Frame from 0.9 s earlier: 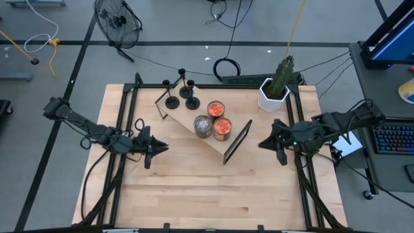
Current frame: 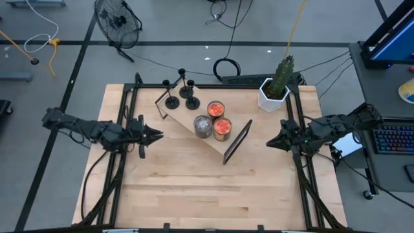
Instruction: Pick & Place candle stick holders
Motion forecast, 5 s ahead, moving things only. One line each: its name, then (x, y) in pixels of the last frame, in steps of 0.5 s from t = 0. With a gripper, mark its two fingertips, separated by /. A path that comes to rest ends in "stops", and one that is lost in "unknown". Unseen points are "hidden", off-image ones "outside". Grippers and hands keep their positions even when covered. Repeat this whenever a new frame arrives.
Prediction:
robot's right gripper: (267, 144)/(267, 144) (266, 145)/(266, 145) (263, 146)/(263, 146) (270, 151)/(270, 151) (268, 152)/(268, 152) stops

